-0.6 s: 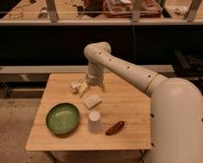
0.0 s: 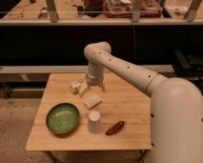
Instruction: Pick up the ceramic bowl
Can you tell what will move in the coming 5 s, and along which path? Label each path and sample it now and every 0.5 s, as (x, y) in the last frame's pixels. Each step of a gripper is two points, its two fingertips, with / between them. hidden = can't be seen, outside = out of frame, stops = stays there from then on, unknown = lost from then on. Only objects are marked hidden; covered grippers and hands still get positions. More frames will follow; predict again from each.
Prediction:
robot's right gripper: (101, 92)/(82, 98) (101, 92)/(82, 98) (101, 92)/(82, 98) (94, 92)/(73, 93) (93, 97)/(74, 96) (88, 100)/(69, 101) (86, 100)/(67, 102) (75, 103)/(55, 107) (75, 108)/(62, 112) (77, 111)/(68, 115) (75, 113)/(71, 114)

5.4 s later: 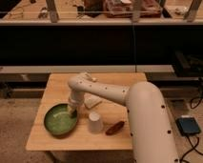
green ceramic bowl: (61, 120) (62, 119) (62, 119) (62, 119) (62, 119) (62, 119) (62, 119) (62, 118) (62, 118) (63, 116) (64, 110)
robot's right gripper: (74, 113)/(73, 113) (74, 113)/(73, 113) (74, 113)/(73, 113) (74, 113)/(73, 113) (74, 113)/(73, 113) (74, 113)/(73, 113) (74, 113)/(73, 113) (75, 113)/(73, 113) (75, 113)/(73, 113) (75, 109)/(74, 109) (78, 102)/(76, 103)

